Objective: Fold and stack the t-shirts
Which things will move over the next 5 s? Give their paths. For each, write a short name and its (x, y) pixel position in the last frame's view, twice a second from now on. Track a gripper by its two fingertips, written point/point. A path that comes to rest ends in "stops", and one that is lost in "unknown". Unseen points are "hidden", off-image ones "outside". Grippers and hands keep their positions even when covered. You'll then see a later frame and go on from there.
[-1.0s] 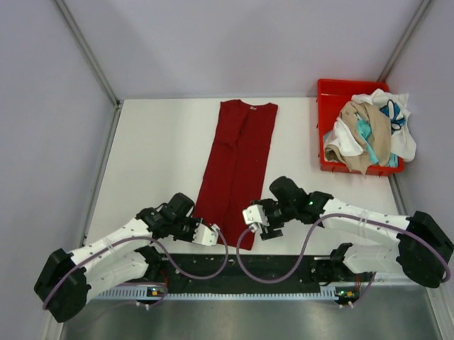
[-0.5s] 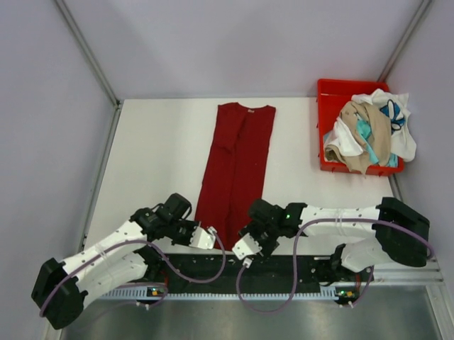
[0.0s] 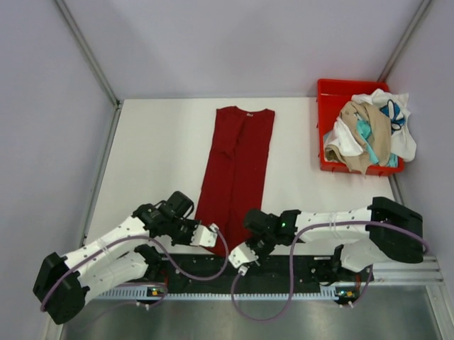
dark red t-shirt: (234, 180) (236, 164) (236, 158) (236, 155) (236, 155) (237, 155) (238, 155) (235, 168) (231, 183) (234, 176) (236, 171)
robot's left gripper: (194, 241)/(194, 241) (200, 188)/(200, 188) (208, 161)/(208, 161) (210, 152)/(213, 156) (195, 128)/(202, 137) (204, 184)/(204, 200) (205, 191)/(205, 191) (199, 209)/(199, 209) (198, 191)/(198, 191) (209, 146)/(209, 146) (213, 140)/(213, 142)
robot's right gripper: (252, 252)/(251, 252) (251, 193)/(251, 193) (257, 167)/(257, 167) (261, 163)/(264, 162) (263, 160)/(272, 152) (254, 209)/(254, 194) (256, 203)/(256, 202) (260, 214)/(260, 214) (265, 199)/(265, 198) (269, 155)/(270, 155) (269, 148)/(269, 148)

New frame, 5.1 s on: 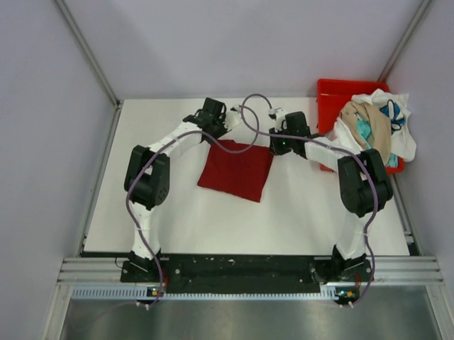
dark red t-shirt: (236, 170) (236, 170) (236, 167) (237, 163) (212, 159) (171, 154) (139, 147) stops
robot's left gripper: (210, 132)/(213, 137) (191, 135)/(199, 141) (200, 141)/(211, 144) (203, 152)/(215, 154) (204, 153)/(204, 153) (143, 146)/(143, 146) (112, 131)/(119, 135) (98, 116)/(119, 125) (148, 167)/(169, 178) (155, 182)/(177, 190) (155, 179)/(177, 186)
robot's right gripper: (270, 149)/(273, 148) (273, 142)/(286, 143) (263, 153)/(263, 153) (257, 141)/(262, 143) (265, 138)/(283, 142) (276, 147)/(295, 146) (279, 147)/(300, 145) (284, 151)/(306, 148) (291, 175)/(314, 171) (302, 182)/(326, 181) (304, 178)/(328, 178)

